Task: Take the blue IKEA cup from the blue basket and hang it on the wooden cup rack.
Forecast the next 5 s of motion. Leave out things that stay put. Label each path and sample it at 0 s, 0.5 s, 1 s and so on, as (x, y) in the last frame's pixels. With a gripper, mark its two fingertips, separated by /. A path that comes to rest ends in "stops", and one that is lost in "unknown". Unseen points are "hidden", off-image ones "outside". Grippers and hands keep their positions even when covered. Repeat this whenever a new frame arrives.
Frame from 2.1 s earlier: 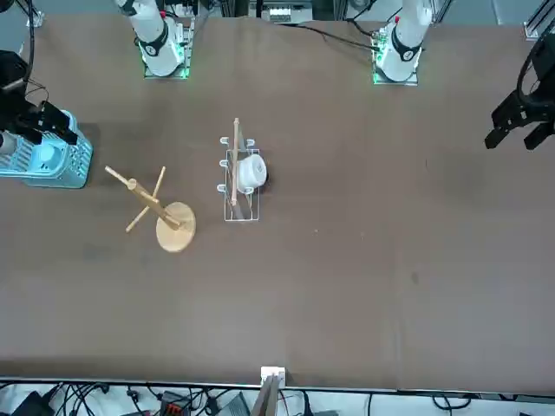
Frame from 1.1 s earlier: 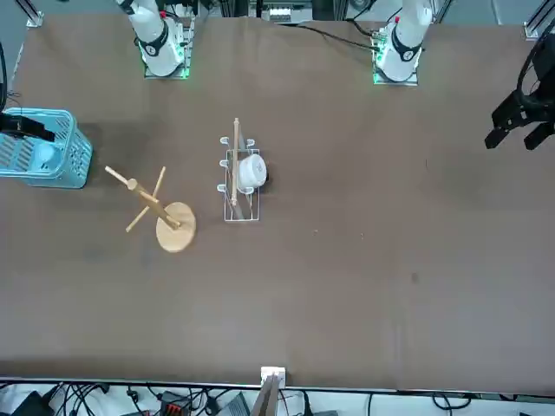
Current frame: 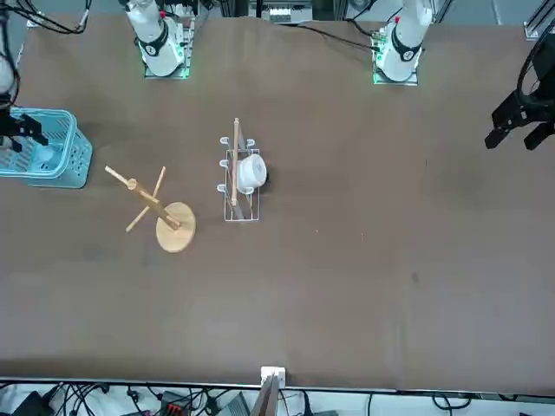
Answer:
light blue cup: (46, 157) (46, 157) (46, 157) (46, 157) (46, 157) (46, 157) (46, 157) (44, 159) (25, 153) (20, 127) (29, 130)
left gripper: (45, 143)/(18, 149) (52, 146)/(27, 152) (60, 148)/(36, 155) (61, 149)/(38, 156) (61, 149)/(39, 157) (61, 150)/(39, 158) (60, 151)/(39, 159) (57, 154)/(33, 162) (35, 141)/(7, 152) (25, 110)/(0, 131) (32, 109)/(9, 134)

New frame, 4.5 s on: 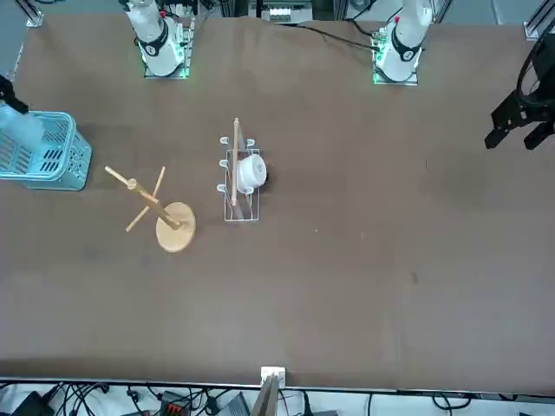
light blue cup: (20, 127) (29, 130) (44, 135) (72, 151) (83, 159) (90, 167) (98, 175) (106, 182) (115, 182) (119, 180) (120, 180)
left gripper: (25, 110)/(0, 131) (32, 109)/(9, 134) (44, 111)/(25, 142) (69, 127)/(58, 164) (82, 134)/(72, 172) (88, 142)/(80, 179) (96, 150)/(87, 186) (103, 158)/(94, 193) (105, 160)/(96, 195) (94, 159)/(84, 194) (73, 155)/(59, 191)

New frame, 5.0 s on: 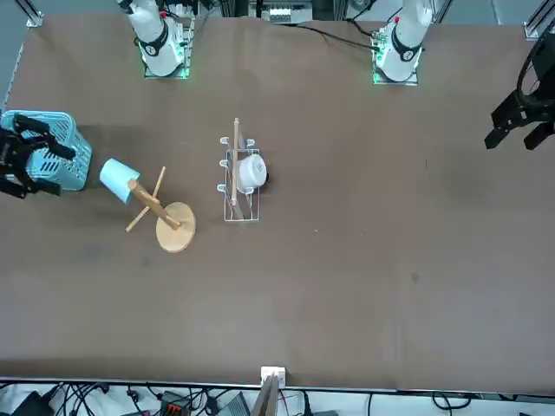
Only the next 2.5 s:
left gripper: (73, 155)/(59, 191) (67, 150)/(43, 173) (65, 147)/(31, 158) (71, 151)/(35, 152) (63, 153)/(29, 148) (63, 153)/(29, 148)

